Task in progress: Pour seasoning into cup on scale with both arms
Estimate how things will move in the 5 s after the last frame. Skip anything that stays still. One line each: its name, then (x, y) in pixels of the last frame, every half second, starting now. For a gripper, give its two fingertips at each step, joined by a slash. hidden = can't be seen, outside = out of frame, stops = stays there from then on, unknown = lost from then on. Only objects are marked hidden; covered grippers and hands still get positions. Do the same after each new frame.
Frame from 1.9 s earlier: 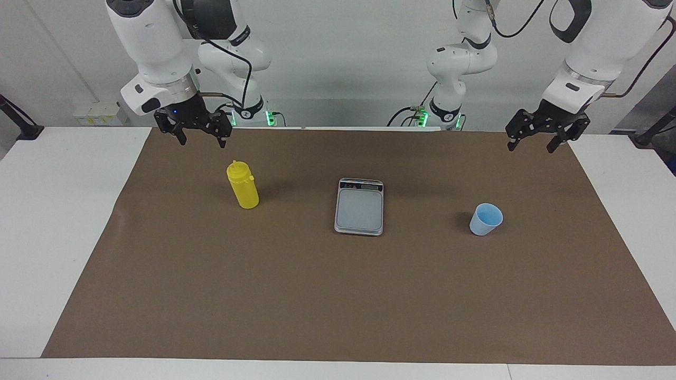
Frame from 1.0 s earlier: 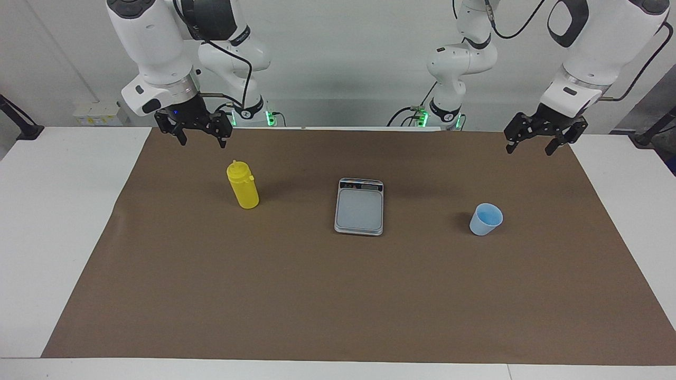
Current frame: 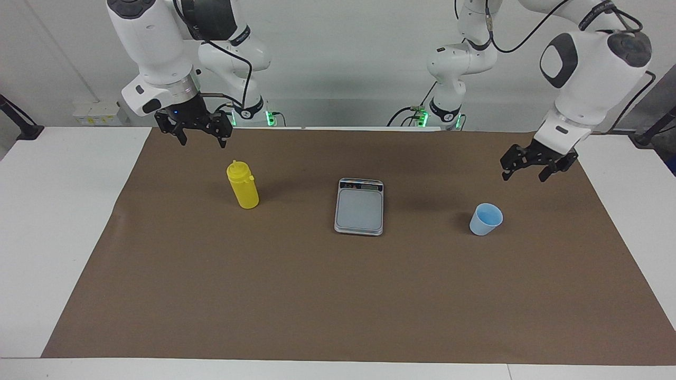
blue plastic cup: (486, 218) (486, 218) (486, 218) (486, 217) (491, 215) (479, 206) (385, 188) (367, 198) (361, 202) stops
robot's left gripper: (508, 176)/(543, 176) (501, 207)/(530, 205) (492, 213)/(519, 209) (493, 218)/(502, 216) (501, 217)/(502, 217) (489, 207)/(490, 207) (397, 191)/(398, 191) (372, 199)/(373, 199) (372, 205)/(373, 205) (370, 206)/(374, 207) (378, 202)/(408, 202)

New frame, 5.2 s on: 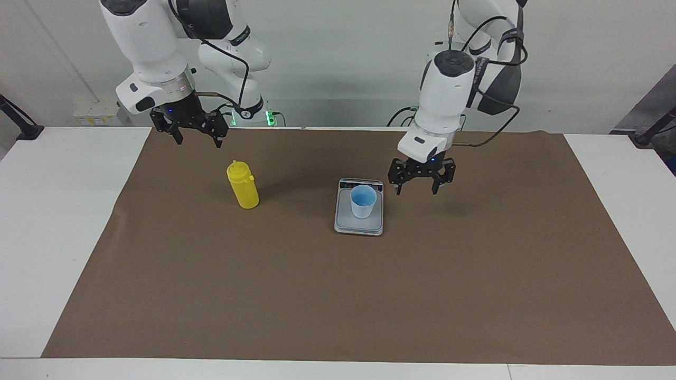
yellow squeeze bottle: (243, 186) (243, 186) (243, 186) (243, 186) (243, 186) (243, 186) (244, 186) (245, 189) (248, 194) (255, 199) (280, 206)
robot's left gripper: (400, 194)/(433, 193) (471, 168)/(509, 169) (515, 157)/(554, 159) (511, 156)/(549, 158) (509, 146)/(546, 148) stops
robot's right gripper: (182, 141)/(218, 145) (184, 141)/(212, 154) (192, 147)/(205, 169) (202, 166)/(209, 190) (217, 181)/(221, 204) (233, 179)/(237, 201) (246, 179)/(247, 202) (249, 182)/(251, 197) (253, 188)/(253, 203) (254, 194)/(255, 208) (283, 202)/(285, 217)

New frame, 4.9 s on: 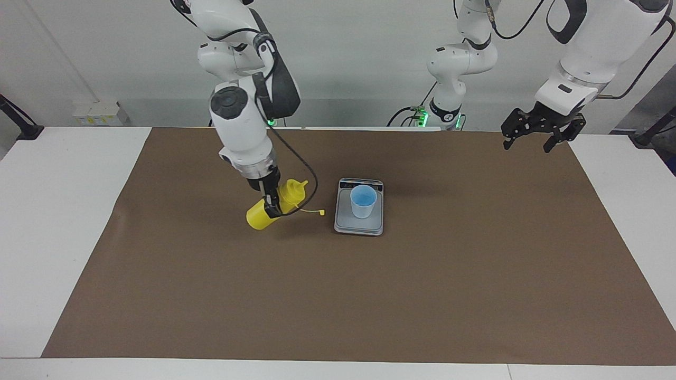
yellow squeeze bottle: (276, 205) (304, 215) (316, 219) (324, 224) (334, 223) (340, 220) (340, 220) (338, 217) (334, 208) (331, 199) (311, 200)
robot's right gripper: (277, 200)/(278, 215) (303, 210)/(309, 224) (319, 213)/(330, 224) (316, 224)/(330, 233) (333, 223)/(350, 229) (334, 221)/(351, 227) (335, 221)/(353, 226) (335, 219)/(353, 223) (333, 206)/(345, 213) (332, 197)/(336, 209) (318, 198)/(318, 212)

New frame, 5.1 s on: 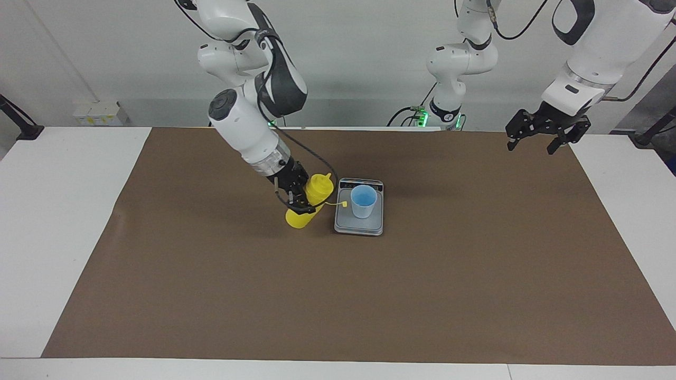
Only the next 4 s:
yellow squeeze bottle: (308, 201) (272, 201) (249, 200) (237, 200) (231, 202) stops
robot's right gripper: (312, 197)/(312, 212) (276, 196)/(276, 210) (251, 196)/(249, 209) (236, 188)/(234, 211) (204, 182)/(211, 203) (205, 177)/(228, 185) (209, 163)/(242, 166) (196, 150)/(232, 154) (189, 145)/(226, 146)

